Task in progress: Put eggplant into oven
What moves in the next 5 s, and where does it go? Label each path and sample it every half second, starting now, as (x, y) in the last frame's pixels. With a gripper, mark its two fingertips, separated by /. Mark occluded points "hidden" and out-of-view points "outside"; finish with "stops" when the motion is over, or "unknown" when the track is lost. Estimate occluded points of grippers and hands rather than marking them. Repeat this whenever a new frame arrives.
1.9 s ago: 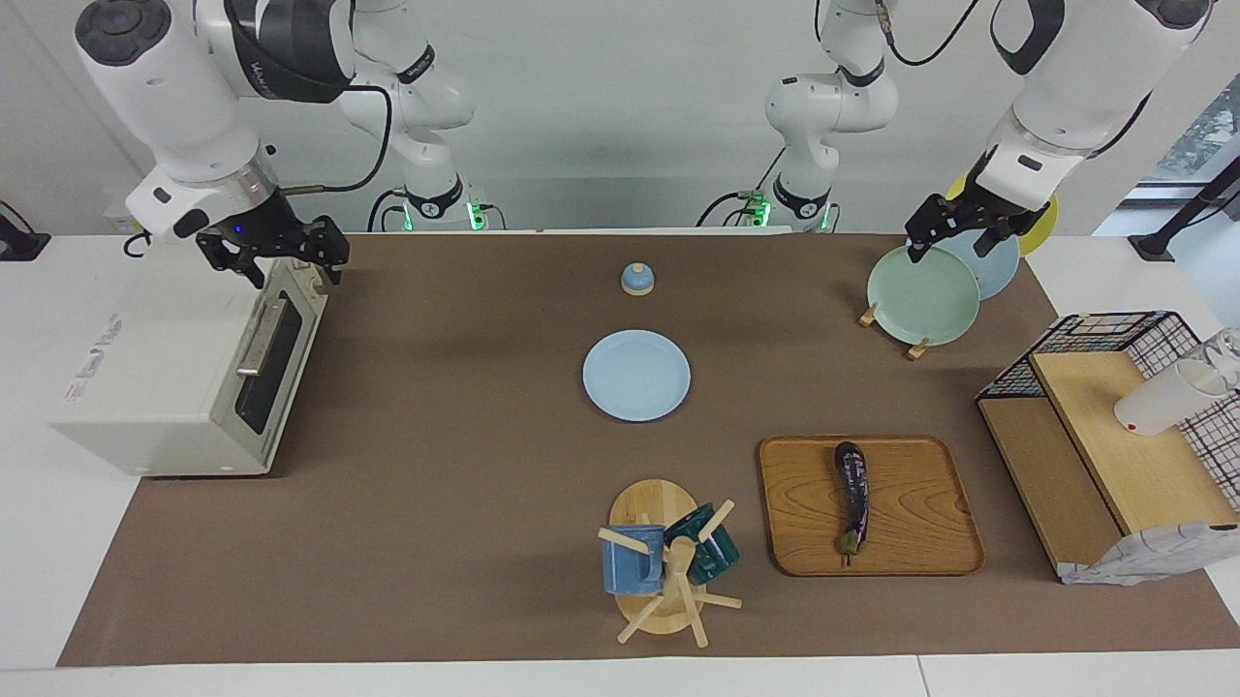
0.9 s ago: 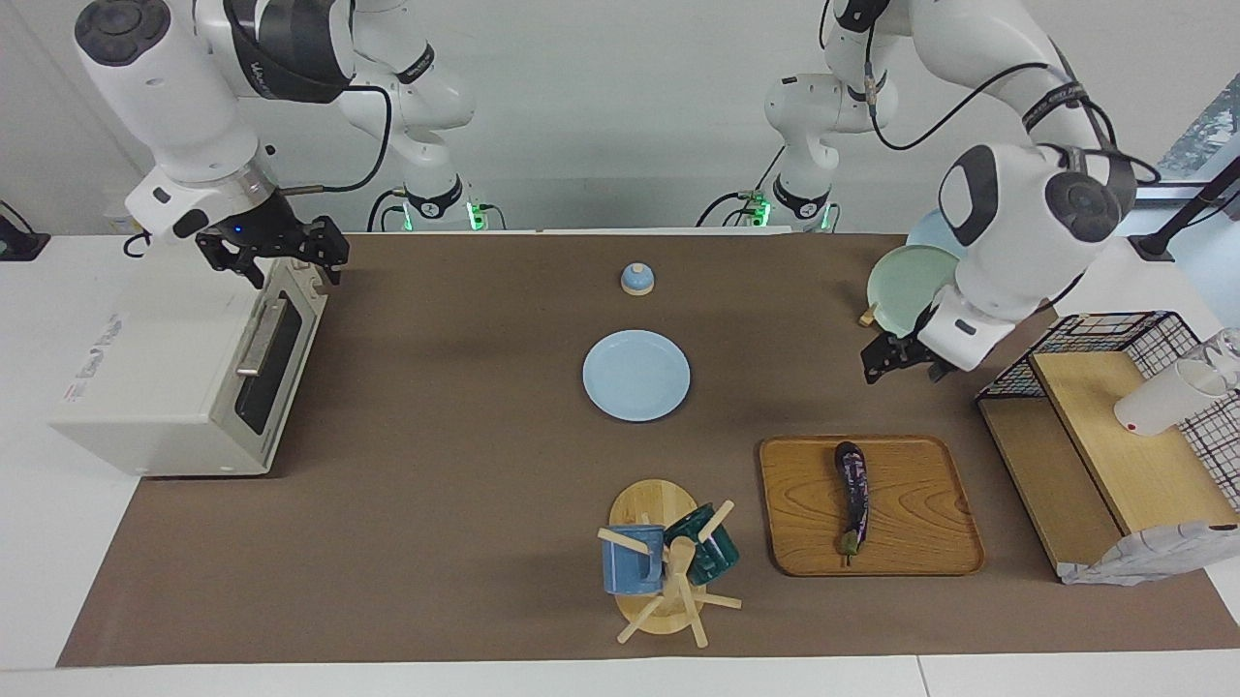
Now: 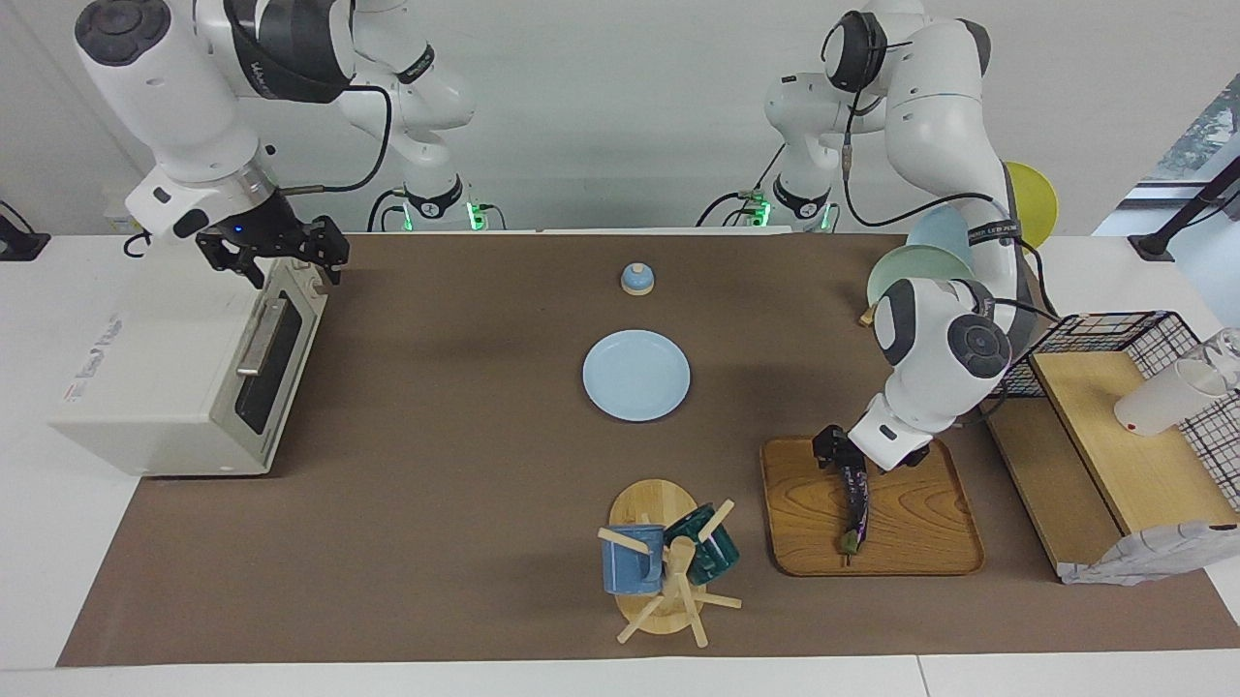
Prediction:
purple eggplant: (852, 498) (852, 498) (851, 498) (855, 453) (800, 419) (728, 392) (656, 366) (645, 364) stops
robot's left gripper: (827, 465)/(881, 469) (826, 470)/(879, 473) (833, 473)/(866, 476) (844, 439)/(870, 439) (731, 337)/(756, 337) (657, 332)/(680, 333) (631, 345)/(654, 345) (627, 344)/(666, 344) (711, 330)/(762, 328) (858, 306)/(914, 307) (894, 264)/(956, 263)
robot's right gripper: (262, 283)/(333, 279) (262, 283)/(333, 279) (262, 283)/(333, 279) (262, 283)/(333, 279) (262, 283)/(333, 279) (262, 283)/(333, 279) (262, 283)/(333, 279) (255, 282)/(326, 279) (258, 282)/(329, 279) (281, 303)/(325, 300) (269, 326)/(270, 326)

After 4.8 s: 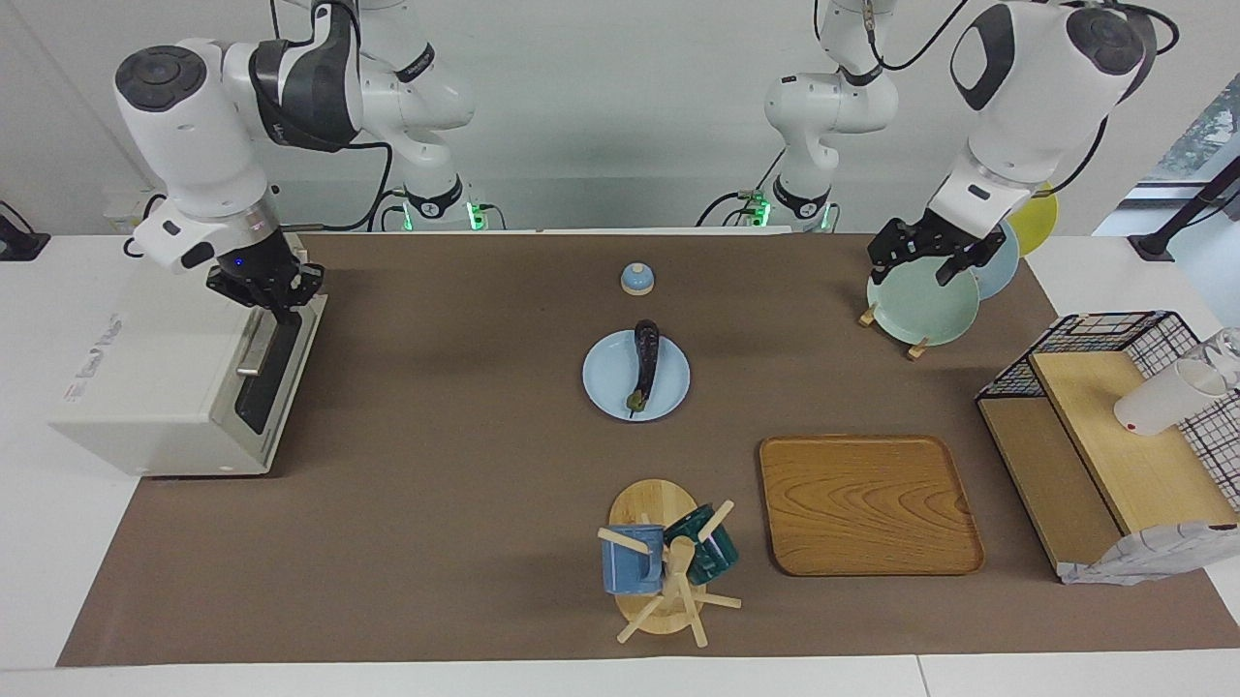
oven door with glass window: (273, 362) (273, 362) (273, 362) (280, 363) (299, 370) (326, 384) (337, 391) stops
robot's left gripper: (880, 281)/(940, 280) (899, 271)/(961, 269) (894, 281)/(955, 278) (899, 246)/(963, 243) stops
robot's right gripper: (282, 320)/(291, 319) (259, 330)/(260, 330) (260, 332)/(261, 332) (278, 336)/(279, 336) (332, 350)/(332, 350) (396, 377)/(397, 377) (461, 355)/(461, 355) (622, 328)/(642, 326) (685, 356)/(706, 353) (683, 358)/(705, 355) (674, 359)/(690, 356)

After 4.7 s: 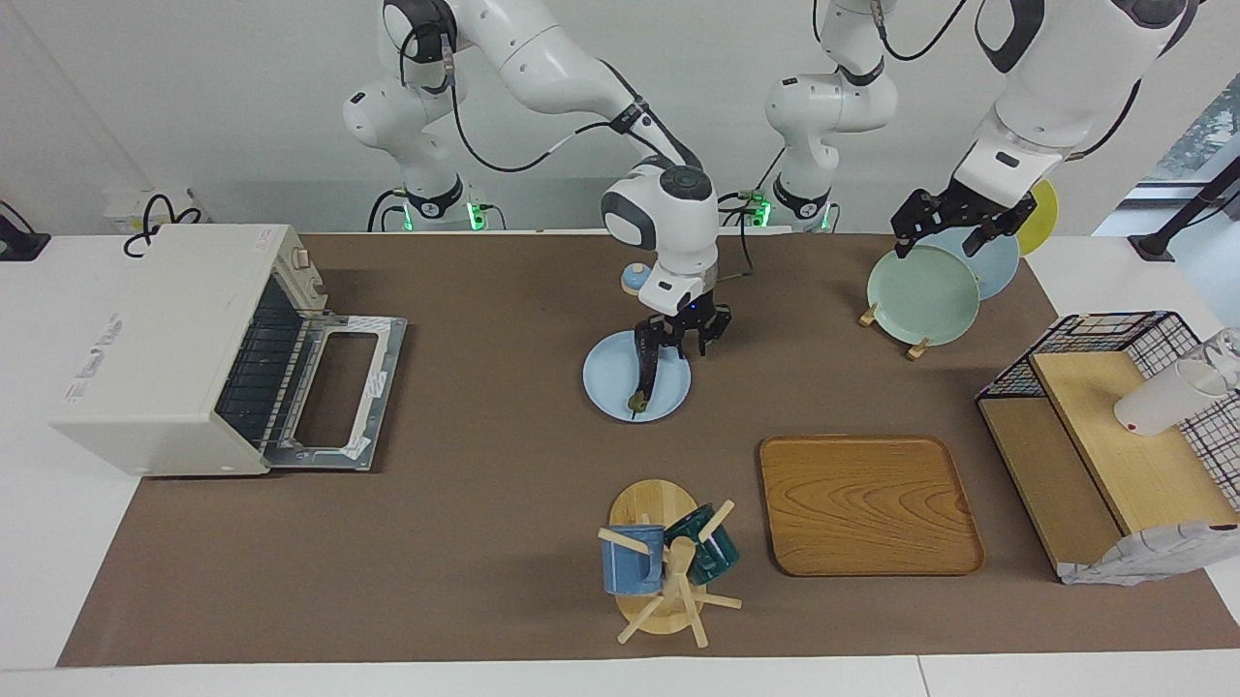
purple eggplant: (645, 366) (645, 366) (632, 356) (531, 339) (402, 345) (289, 383) (266, 375) (261, 368) stops
light blue plate: (635, 374) (635, 374) (624, 362) (527, 343) (405, 347) (295, 379) (274, 371) stops
robot's right gripper: (681, 358)/(701, 356) (673, 359)/(690, 357) (670, 356)/(672, 356) (600, 341)/(601, 341) (449, 346)/(450, 346) (353, 375)/(354, 375) (329, 364)/(331, 364) (314, 359)/(339, 358) (385, 362)/(391, 361) (415, 385)/(416, 385) (398, 391)/(398, 391)

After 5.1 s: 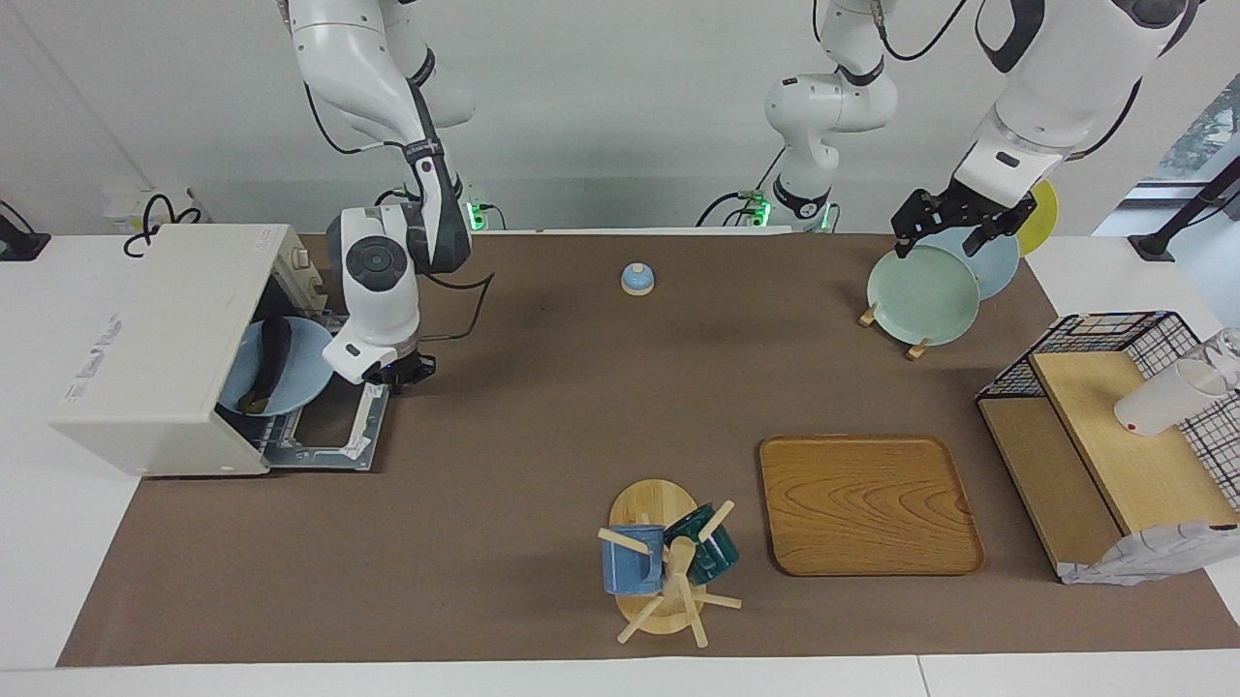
light blue plate: (275, 366) (274, 366) (251, 365) (232, 364) stops
oven door with glass window: (337, 391) (335, 390) (301, 375) (273, 362) stops
robot's right gripper: (395, 391)/(396, 391) (393, 391)/(394, 391) (336, 374)/(337, 374) (243, 349)/(244, 349) (276, 305)/(281, 304) (286, 306)/(302, 303) (294, 298)/(333, 291) (291, 293)/(359, 280) (299, 282)/(368, 274) (314, 271)/(384, 262) (305, 270)/(375, 261)

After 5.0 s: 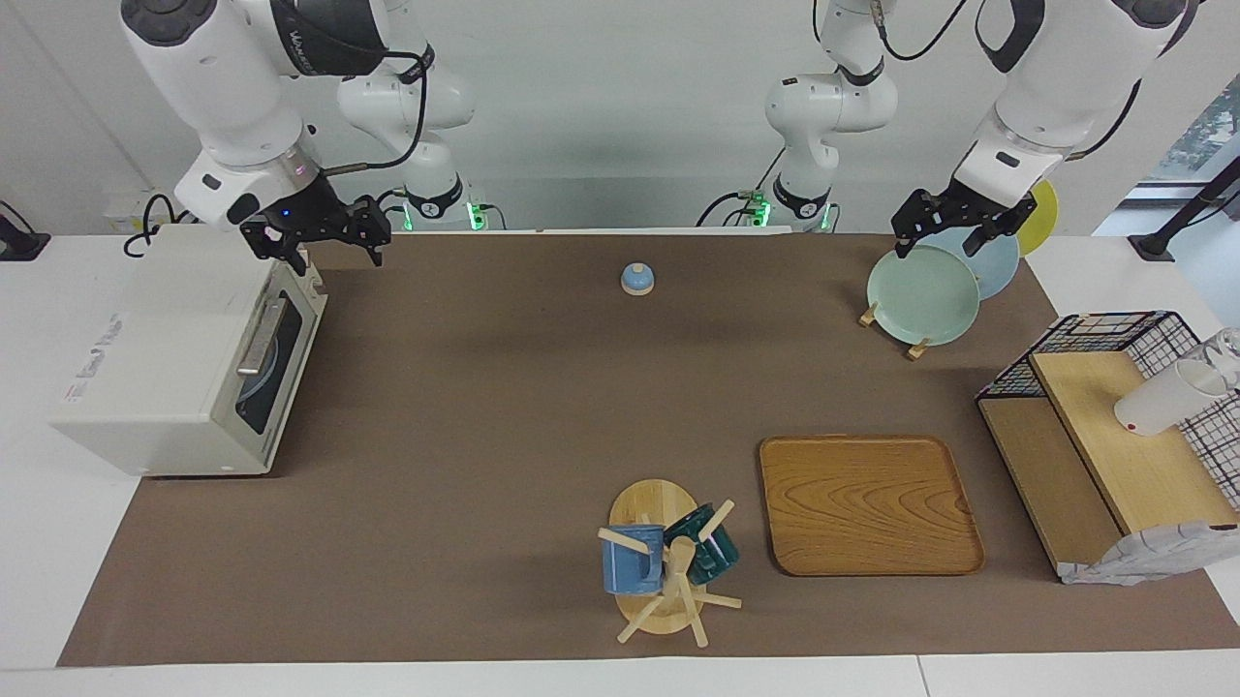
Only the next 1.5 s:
robot's right gripper: (304, 270)/(375, 261) (299, 268)/(370, 260) (288, 273)/(360, 269) (267, 271)/(338, 270)

